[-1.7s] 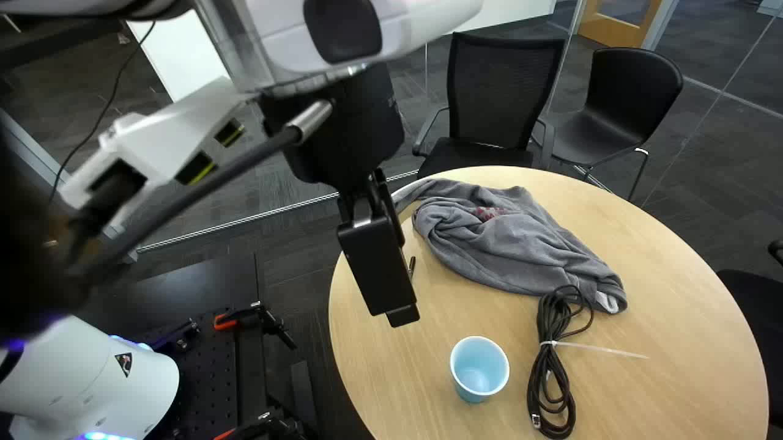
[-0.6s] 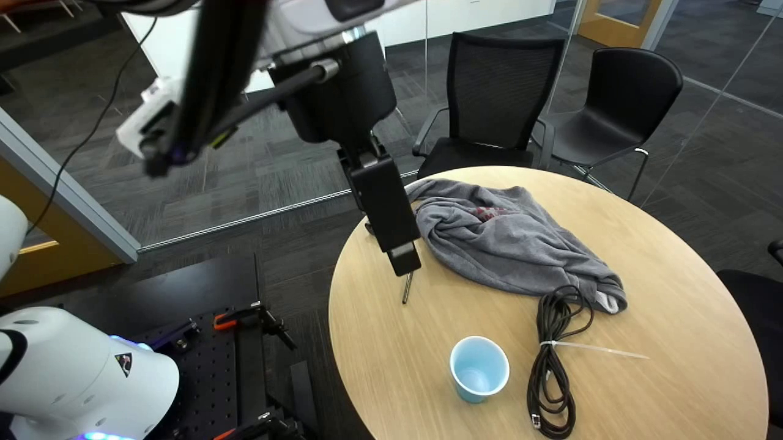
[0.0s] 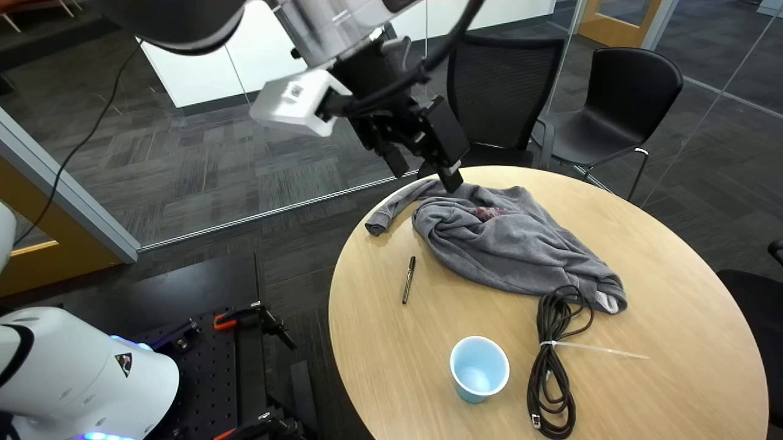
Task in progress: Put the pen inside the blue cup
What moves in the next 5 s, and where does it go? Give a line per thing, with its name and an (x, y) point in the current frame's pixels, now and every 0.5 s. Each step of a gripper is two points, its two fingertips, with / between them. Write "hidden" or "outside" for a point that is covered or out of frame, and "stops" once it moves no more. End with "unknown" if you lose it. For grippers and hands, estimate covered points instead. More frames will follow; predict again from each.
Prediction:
gripper: (456, 185)/(406, 173) (455, 168)/(405, 170) (449, 192)/(403, 195) (448, 199)/(403, 202) (444, 215)/(400, 219) (434, 238)/(395, 241) (429, 254)/(392, 254) (431, 264)/(396, 263) (429, 272)/(395, 269) (424, 274)/(400, 272) (422, 273)/(412, 273)

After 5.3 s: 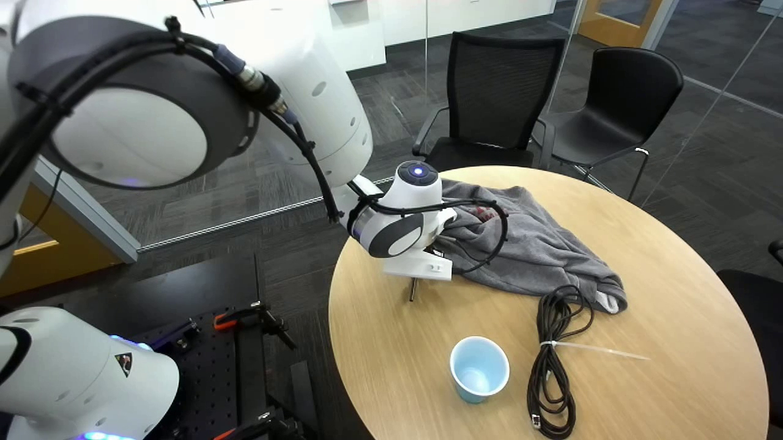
black pen: (415, 277) (414, 250) (423, 230) (437, 234) (444, 239) (469, 248) (495, 266) (507, 284) (511, 297) (514, 311) (515, 324)
gripper: (419, 271)/(414, 271) (418, 245)/(413, 245) (428, 223)/(423, 221) (447, 231)/(441, 228) (448, 234)/(443, 231) (481, 245)/(476, 242) (512, 264)/(508, 260) (522, 289)/(520, 286) (523, 304)/(523, 300) (522, 312)/(525, 309) (502, 316)/(507, 313)

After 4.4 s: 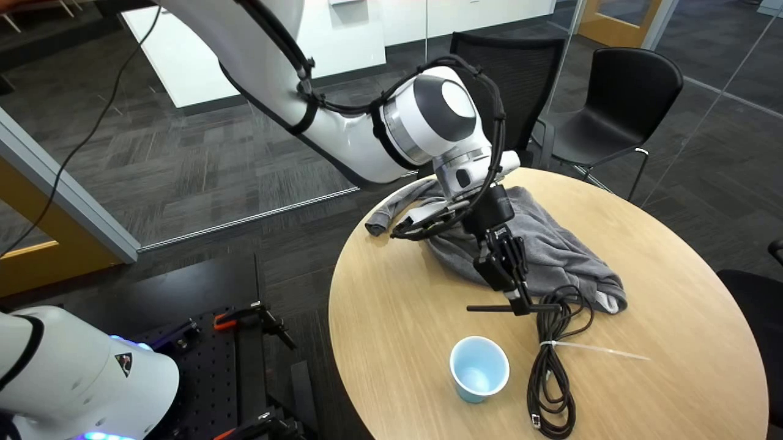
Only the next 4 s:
black pen: (514, 308) (515, 322) (516, 335) (516, 348) (512, 359) (508, 366) (507, 368) (485, 366) (473, 364)
gripper: (524, 312)/(526, 308) (503, 313)/(508, 310) (512, 337)/(518, 334) (515, 352)/(522, 349) (510, 363)/(517, 360) (508, 370)/(514, 368) (507, 372)/(513, 369) (498, 369)/(522, 358) (487, 357)/(529, 341)

